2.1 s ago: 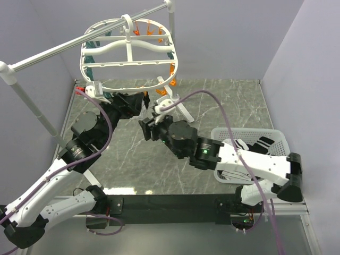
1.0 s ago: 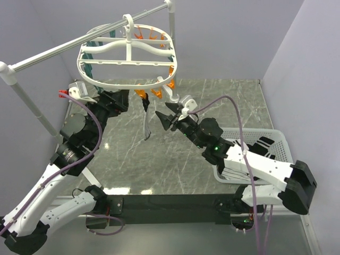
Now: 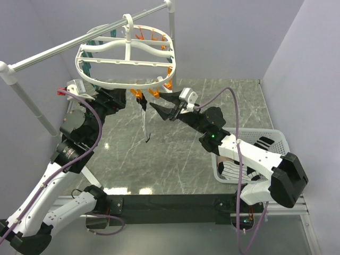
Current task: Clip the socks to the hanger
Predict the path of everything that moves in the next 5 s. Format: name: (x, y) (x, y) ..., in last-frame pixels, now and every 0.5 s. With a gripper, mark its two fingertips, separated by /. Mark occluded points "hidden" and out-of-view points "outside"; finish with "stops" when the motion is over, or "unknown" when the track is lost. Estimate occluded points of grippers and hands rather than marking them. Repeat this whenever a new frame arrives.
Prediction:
black and white striped sock: (144, 117) (141, 111) (141, 116) (142, 112) (142, 113) (144, 115) (143, 112) (137, 112) (139, 114) (137, 113) (136, 115)
robot's left gripper: (109, 91)/(124, 86) (108, 91)/(123, 86) (108, 91)/(123, 86) (108, 91)/(123, 86) (108, 91)/(123, 86) (115, 92)/(129, 90) (122, 101)/(132, 106) (131, 100)/(140, 105) (148, 98)/(159, 100) (141, 91)/(152, 89) (145, 93)/(156, 91)
robot's right gripper: (150, 102)/(156, 93) (149, 94)/(152, 88) (150, 94)/(153, 89) (149, 97)/(155, 88) (152, 95)/(155, 92) (155, 94)/(157, 91) (153, 94)/(155, 91) (148, 93)/(151, 90) (147, 96)/(150, 93) (146, 97)/(149, 94) (146, 99)/(149, 96)

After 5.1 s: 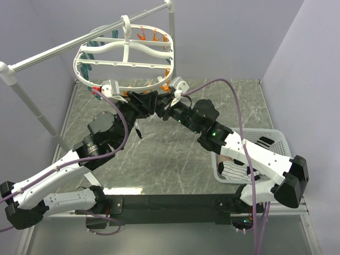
white oval clip hanger: (124, 56) (124, 56) (123, 56) (122, 56) (121, 55) (121, 55) (122, 55) (122, 54) (122, 53) (123, 49) (123, 46)
black and white striped sock: (135, 115) (135, 115) (134, 115) (131, 115) (129, 116) (128, 116) (128, 116) (130, 116) (133, 115) (138, 110) (137, 108)
orange clip: (152, 94) (152, 94) (151, 94) (150, 96) (148, 97) (148, 98) (149, 99) (150, 100) (152, 100) (155, 95) (154, 95)
robot's left gripper: (146, 92)/(156, 91) (145, 91)/(154, 90) (146, 90)/(152, 89) (146, 90)/(151, 89) (143, 92)/(147, 91) (143, 92)/(148, 92) (145, 93)/(149, 92) (146, 95)/(150, 94) (149, 95)/(153, 95) (155, 87)/(159, 87) (149, 87)/(154, 87)
robot's right gripper: (147, 99)/(149, 96) (147, 99)/(149, 96) (146, 99)/(149, 96) (149, 111)/(160, 98) (184, 114)/(201, 110) (231, 126)/(244, 136) (255, 131)/(264, 147) (262, 137)/(270, 152) (264, 131)/(273, 145) (261, 133)/(270, 148) (256, 145)/(264, 160)

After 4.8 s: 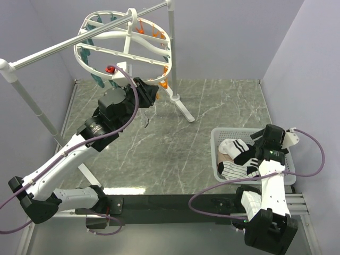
black and white striped sock: (140, 107) (133, 109) (128, 111) (126, 112) (127, 111) (133, 109) (132, 109) (132, 108) stops
black and white striped sock: (239, 171) (239, 171) (239, 171) (239, 170) (238, 169) (237, 151) (243, 152) (248, 153) (247, 154) stops
orange clip: (156, 93) (152, 97) (149, 98) (148, 98) (149, 98) (151, 98) (151, 97) (151, 97) (151, 97) (151, 97) (149, 97)
robot's left gripper: (152, 86)/(156, 86) (149, 91)/(153, 91) (144, 92)/(148, 92) (145, 93)/(149, 93) (146, 93)/(150, 93) (147, 91)/(151, 91) (147, 91)/(151, 91) (147, 91)/(151, 90) (148, 90)/(152, 90) (146, 92)/(150, 91) (145, 92)/(149, 91)
robot's right gripper: (258, 137)/(266, 152) (246, 146)/(254, 158) (220, 154)/(230, 162) (225, 162)/(231, 166) (229, 160)/(229, 160) (235, 136)/(235, 136) (249, 132)/(249, 132) (261, 142)/(267, 156) (249, 130)/(261, 141) (240, 149)/(246, 154) (235, 155)/(241, 159)

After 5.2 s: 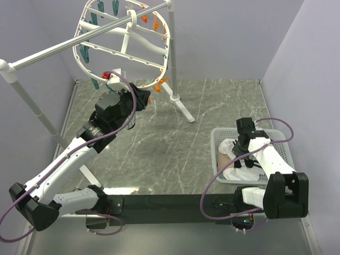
black and white striped sock: (244, 154) (238, 145) (230, 139) (226, 136) (226, 135) (226, 135) (226, 135) (226, 135) (226, 135) (226, 134) (214, 129)
robot's right gripper: (239, 157)/(239, 157) (238, 141)/(238, 141) (225, 125)/(225, 125) (219, 127)/(223, 134) (219, 119)/(233, 122) (215, 131)/(225, 117) (218, 133)/(223, 118) (218, 134)/(222, 120) (216, 132)/(218, 121) (216, 127)/(216, 127) (209, 121)/(209, 121)

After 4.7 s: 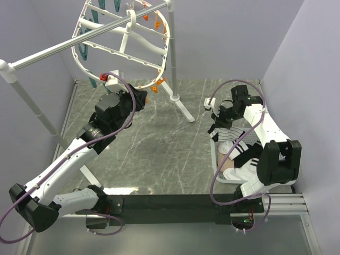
white oval clip hanger: (121, 40) (121, 41) (121, 44) (121, 44) (121, 45) (122, 47) stops
black and white striped sock: (226, 133) (206, 126) (183, 118) (172, 111) (161, 116) (155, 119) (153, 110) (153, 113) (153, 110) (153, 106) (153, 105)
orange clip: (146, 97) (146, 97) (147, 95) (147, 94) (148, 93) (148, 90) (145, 90) stops
robot's left gripper: (141, 92)/(145, 91) (141, 92)/(145, 92) (143, 88)/(147, 88) (143, 88)/(147, 88) (144, 86)/(148, 86) (145, 82)/(149, 83) (142, 83)/(146, 84) stops
robot's right gripper: (215, 127)/(215, 127) (203, 118)/(203, 118) (183, 109)/(183, 109) (170, 100)/(170, 100) (162, 103)/(162, 103) (153, 110)/(153, 110) (153, 103)/(153, 103) (152, 101)/(152, 101) (150, 97)/(150, 97) (149, 95)/(149, 95) (149, 94)/(149, 94)

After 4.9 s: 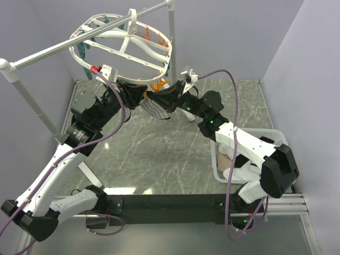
white oval clip hanger: (122, 48) (121, 47) (122, 47) (121, 47) (120, 48) (120, 47) (118, 45) (117, 43) (119, 50) (126, 54) (126, 53)
black and white striped sock: (125, 102) (124, 103) (123, 99) (122, 100) (122, 101) (120, 104) (118, 111) (107, 106) (127, 119) (139, 118) (149, 114)
black and white striped sock: (153, 106) (155, 104) (152, 106) (152, 107) (149, 108) (144, 111) (135, 111) (128, 108) (143, 115) (156, 109) (160, 106)
orange clip: (144, 92) (143, 92) (139, 90) (138, 91) (139, 93) (136, 97) (127, 99) (120, 98) (135, 102) (152, 99) (161, 94)
robot's left gripper: (142, 84)/(145, 85) (141, 85)/(144, 87) (137, 84)/(147, 88) (133, 83)/(148, 89) (130, 85)/(145, 88) (118, 89)/(133, 89) (106, 95)/(122, 92) (95, 97)/(111, 91) (89, 89)/(107, 86) (82, 86)/(102, 81) (81, 83)/(100, 75)
robot's right gripper: (149, 94)/(149, 94) (151, 92)/(151, 92) (149, 93)/(149, 93) (148, 96)/(150, 94) (154, 102)/(162, 93) (173, 92)/(186, 85) (168, 85)/(182, 80) (160, 75)/(173, 70) (160, 73)/(173, 68) (173, 72)/(187, 66) (170, 87)/(182, 78)

